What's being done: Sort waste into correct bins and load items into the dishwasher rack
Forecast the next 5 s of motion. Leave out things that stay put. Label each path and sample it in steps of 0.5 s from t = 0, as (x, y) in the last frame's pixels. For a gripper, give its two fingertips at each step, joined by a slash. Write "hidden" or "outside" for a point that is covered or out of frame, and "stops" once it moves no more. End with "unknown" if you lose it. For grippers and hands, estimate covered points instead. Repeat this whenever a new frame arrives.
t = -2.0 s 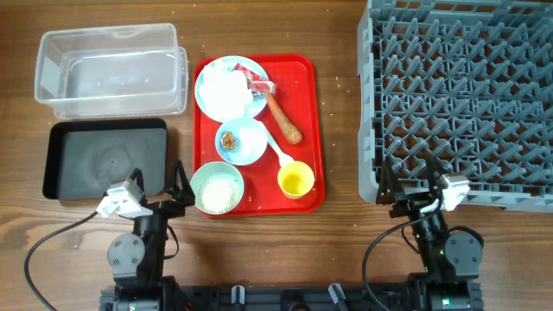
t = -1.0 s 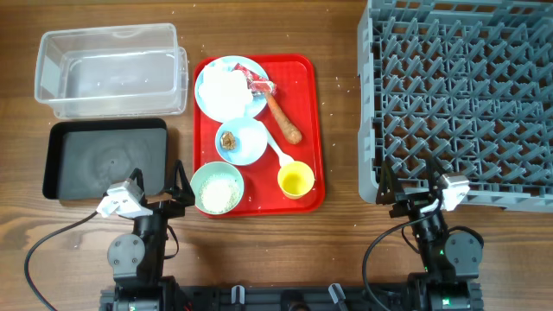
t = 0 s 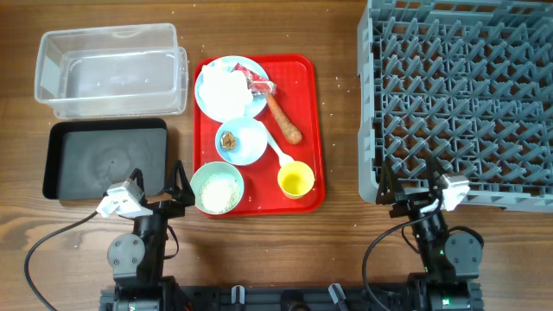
robot's left gripper: (140, 169)/(177, 161) (140, 169)/(177, 161) (140, 169)/(177, 161) (140, 169)/(177, 161) (138, 170)/(176, 160) (138, 170)/(175, 160) (140, 169)/(178, 161) (153, 170)/(191, 167) (136, 158)/(180, 152) (164, 136)/(206, 129) (195, 136)/(235, 131)
robot's right gripper: (393, 155)/(432, 157) (393, 155)/(432, 157) (393, 155)/(431, 157) (393, 155)/(432, 157) (393, 155)/(432, 157) (393, 155)/(431, 157) (396, 153)/(422, 159) (368, 167)/(399, 158) (371, 166)/(409, 152) (378, 137)/(423, 132) (372, 120)/(416, 125)

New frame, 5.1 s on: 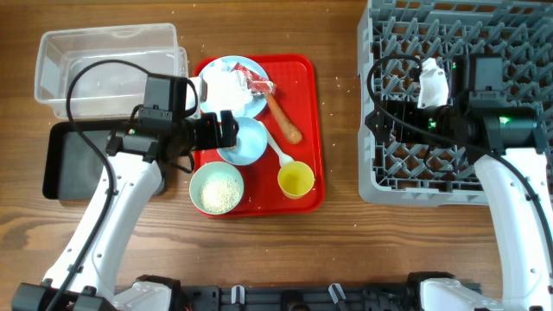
small blue bowl: (241, 141) (241, 141) (241, 141) (231, 141) (183, 139) (134, 138) (112, 138) (94, 141) (104, 128) (144, 113) (209, 121)
brown food scrap: (228, 141) hidden hidden hidden hidden hidden hidden hidden (98, 147) hidden (88, 147)
robot's left gripper: (197, 131)/(237, 127) (235, 131)/(267, 135) (254, 146)/(266, 148) (259, 145)/(259, 145) (197, 107)/(197, 107) (134, 121)/(134, 121) (99, 121)/(99, 120) (80, 130)/(80, 130) (102, 113)/(102, 113) (123, 104)/(123, 104) (240, 118)/(240, 118)
robot's right gripper: (371, 120)/(414, 126) (370, 123)/(413, 130) (372, 125)/(415, 131) (372, 126)/(415, 132) (374, 128)/(417, 135) (374, 130)/(418, 137) (374, 131)/(418, 138) stops

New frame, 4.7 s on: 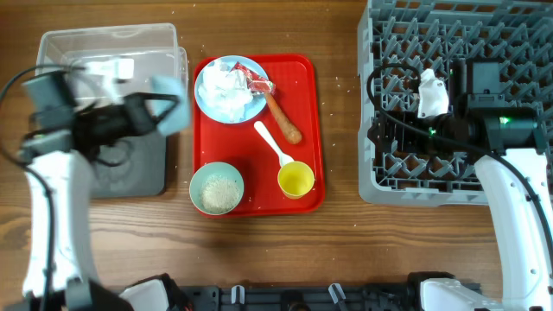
small blue bowl: (170, 105) (235, 132) (236, 135) (236, 137) stops
green bowl: (217, 188) (217, 188) (217, 188) (217, 188) (217, 188) (217, 188) (217, 188) (182, 169) (151, 154) (133, 138) (122, 131)
white rice: (219, 194) (219, 194) (219, 194) (219, 194) (219, 194) hidden (219, 194) hidden (146, 160) (132, 152) (117, 165)
robot's left gripper: (176, 99)/(176, 99) (249, 131)/(250, 131) (236, 143)/(248, 145) (223, 156)/(245, 158) (235, 189)/(252, 190) (240, 196)/(242, 196) (244, 191)/(244, 191) (216, 156)/(216, 156) (167, 138)/(167, 138) (141, 123)/(141, 123) (113, 121)/(113, 121)

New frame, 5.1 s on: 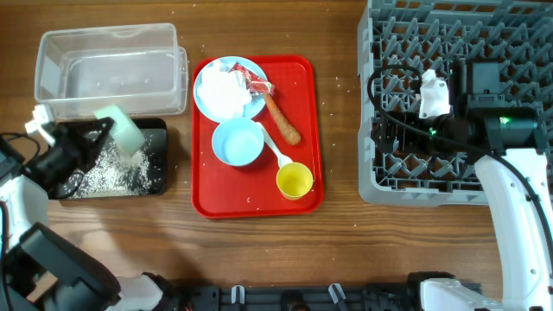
green bowl: (120, 130) (110, 131) (108, 134) (116, 130) (183, 160) (220, 186) (224, 190) stops
yellow cup: (295, 181) (295, 181) (295, 181) (295, 181) (295, 181) (295, 181) (295, 181) (295, 181) (297, 177) (288, 143) (278, 122)
robot's left gripper: (112, 121)/(112, 121) (92, 125)/(92, 125) (96, 128)/(96, 128) (101, 123)/(101, 123) (196, 140)/(196, 140) (248, 187)/(248, 187) (245, 174)/(267, 177) (272, 166)/(287, 171) (284, 170)/(284, 170) (267, 136)/(267, 136) (258, 117)/(258, 117)
robot's right gripper: (378, 135)/(423, 141) (378, 136)/(423, 142) (378, 137)/(423, 143) (378, 137)/(423, 143) (378, 137)/(423, 143) (378, 136)/(423, 142) (378, 135)/(423, 141) (378, 135)/(423, 141) (378, 135)/(423, 141) (357, 128)/(396, 129) (320, 128)/(331, 103)

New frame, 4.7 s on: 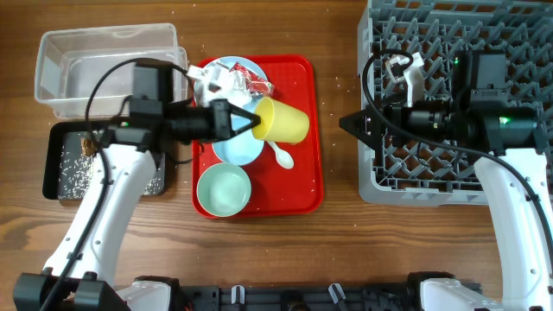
yellow cup: (280, 122) (277, 122) (274, 122) (279, 116) (334, 111) (410, 148) (408, 168) (395, 169) stops
robot's left gripper: (259, 119)/(259, 119) (258, 119)/(258, 119) (257, 115)/(257, 115) (257, 107)/(257, 109) (246, 115)/(255, 112) (240, 135)/(256, 132) (239, 138)/(258, 137) (239, 139)/(257, 138) (238, 145)/(255, 144) (206, 98)/(246, 98) (211, 66)/(248, 60)
robot's right gripper: (336, 121)/(364, 111) (301, 139)/(310, 109) (270, 133)/(281, 114) (268, 132)/(280, 113) (336, 107)/(358, 107) (411, 150)/(441, 164) (404, 166)/(434, 177) (387, 142)/(425, 157) (351, 98)/(393, 101) (350, 111)/(398, 112) (356, 121)/(406, 123)

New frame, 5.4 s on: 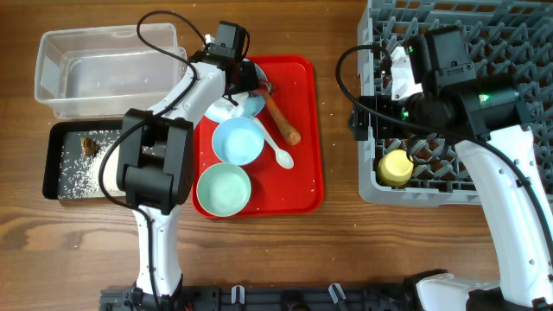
crumpled white napkin: (225, 90) (226, 92) (200, 90) (152, 87) (113, 85) stops
robot's left gripper: (216, 88)/(249, 80) (229, 82)/(229, 82) (216, 36)/(216, 36) (97, 35)/(119, 18) (131, 31)/(160, 14) (232, 64)/(258, 58) (237, 76)/(264, 69) (245, 79)/(257, 76) (250, 83)/(250, 83) (238, 77)/(260, 71) (234, 82)/(263, 77)

